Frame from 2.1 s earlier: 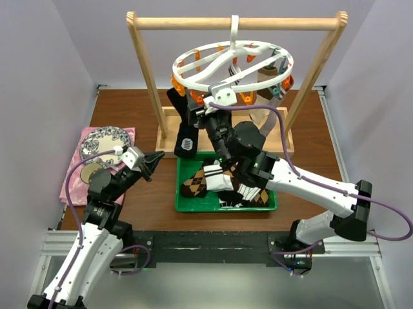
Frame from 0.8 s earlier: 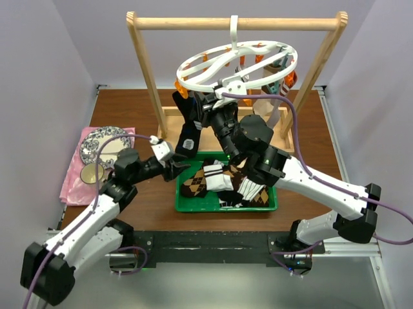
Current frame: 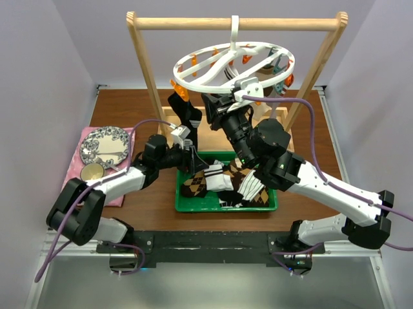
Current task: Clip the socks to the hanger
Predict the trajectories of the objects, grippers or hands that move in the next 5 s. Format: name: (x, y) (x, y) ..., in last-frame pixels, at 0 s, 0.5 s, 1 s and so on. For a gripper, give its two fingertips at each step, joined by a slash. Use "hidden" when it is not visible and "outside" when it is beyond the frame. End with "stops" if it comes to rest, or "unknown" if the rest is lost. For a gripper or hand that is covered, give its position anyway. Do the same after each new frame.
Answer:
white sock with black stripes: (218, 178) (218, 178) (218, 177) (217, 175) (214, 169) (208, 159) (206, 151) (207, 146) (208, 144) (209, 143) (213, 145)
robot's left gripper: (198, 161)/(208, 166) (202, 169)/(210, 172) (213, 170)/(214, 170) (213, 165)/(213, 165) (209, 153)/(209, 153) (202, 142)/(202, 142) (199, 134)/(199, 134) (201, 126)/(201, 126) (207, 117)/(207, 117) (207, 120)/(207, 120) (209, 124)/(209, 124)
robot's right gripper: (204, 93)/(208, 91) (204, 94)/(208, 93) (209, 94)/(213, 93) (209, 96)/(213, 94) (213, 99)/(217, 97) (219, 98)/(223, 97) (218, 99)/(222, 98) (215, 99)/(219, 98) (208, 101)/(212, 100) (208, 100)/(212, 99) (203, 101)/(207, 100)

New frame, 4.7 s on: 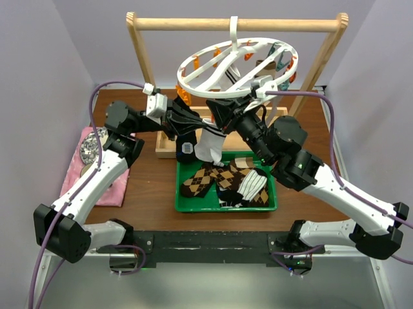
white sock with black stripes: (210, 143) (215, 147) (218, 150) (217, 148) (216, 147) (215, 148) (215, 148) (214, 145) stops

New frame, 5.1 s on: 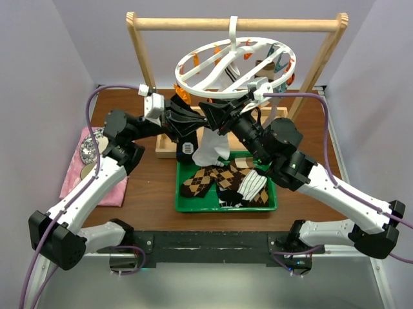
white sock with black stripes: (212, 145) (212, 149) (211, 154) (209, 143) (211, 148) (207, 146) (206, 148) (206, 146) (206, 148) (206, 151) (205, 153)
white round clip hanger: (235, 68) (235, 69) (235, 70) (235, 70) (234, 70) (231, 71) (225, 71) (223, 73) (223, 72) (224, 68) (221, 66)
robot's left gripper: (209, 120)/(209, 120) (208, 126)/(208, 126) (208, 132)/(208, 132) (207, 119)/(207, 119) (209, 121)/(209, 121) (205, 122)/(205, 122) (204, 127)/(204, 127) (204, 125)/(204, 125) (203, 128)/(203, 128) (202, 129)/(202, 129) (201, 135)/(201, 135)
robot's right gripper: (200, 103)/(206, 100) (199, 102)/(204, 99) (197, 103)/(203, 99) (197, 103)/(203, 99) (196, 103)/(201, 99) (192, 106)/(197, 101) (190, 109)/(194, 104) (195, 117)/(198, 112) (192, 113)/(196, 108) (193, 110)/(198, 106) (192, 122)/(203, 115)

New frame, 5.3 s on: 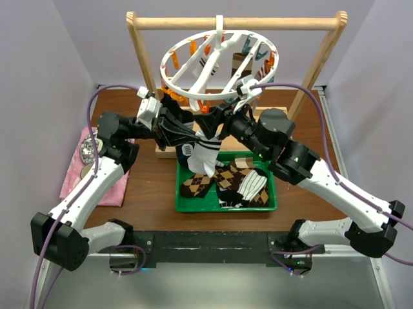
white sock with black stripes: (205, 154) (202, 158) (201, 160) (200, 161) stops
robot's left gripper: (200, 137)/(200, 137) (199, 140)/(199, 140) (198, 140)/(198, 140) (197, 142)/(197, 142) (196, 143)/(196, 143) (196, 142)/(196, 142) (195, 142)/(195, 142) (195, 142)/(195, 142) (195, 143)/(195, 143) (194, 145)/(194, 145) (194, 146)/(194, 146)
robot's right gripper: (195, 115)/(208, 108) (185, 109)/(204, 101) (199, 116)/(219, 109) (194, 118)/(216, 110) (194, 111)/(218, 100) (180, 112)/(203, 99) (178, 114)/(204, 100) (189, 106)/(216, 94) (184, 110)/(209, 97) (181, 106)/(204, 95) (183, 103)/(200, 95)

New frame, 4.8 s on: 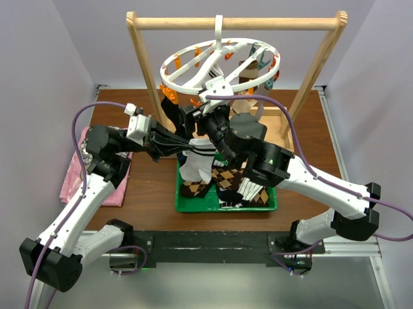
white sock with black stripes: (198, 162) (197, 162) (197, 159) (197, 153) (199, 141) (200, 137) (198, 140) (196, 143) (197, 141) (201, 145) (200, 144)
robot's left gripper: (194, 145)/(194, 145) (194, 146)/(194, 146) (193, 146)/(193, 146) (193, 142)/(193, 142) (195, 118)/(195, 118) (194, 122)/(194, 122) (194, 123)/(194, 123) (194, 121)/(194, 121) (194, 122)/(194, 122) (198, 126)/(198, 126) (198, 123)/(198, 123)
robot's right gripper: (182, 104)/(202, 94) (185, 102)/(197, 96) (189, 100)/(197, 96) (193, 98)/(201, 95) (201, 98)/(207, 95) (196, 103)/(202, 99) (194, 104)/(200, 100) (192, 105)/(197, 101) stops

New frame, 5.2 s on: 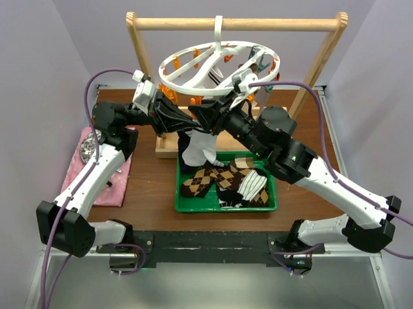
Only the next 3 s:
white sock with black stripes: (200, 144) (201, 144) (201, 141) (198, 141) (197, 139) (187, 125) (191, 128)
robot's left gripper: (198, 123)/(198, 123) (198, 121)/(198, 121) (198, 118)/(198, 118) (197, 118)/(197, 118) (195, 116)/(195, 116) (184, 109)/(185, 110) (163, 99)/(181, 112)
robot's right gripper: (189, 106)/(195, 102) (189, 106)/(194, 102) (188, 106)/(193, 103) (188, 109)/(198, 103) (187, 119)/(208, 104) (216, 138)/(239, 122) (235, 141)/(262, 134)

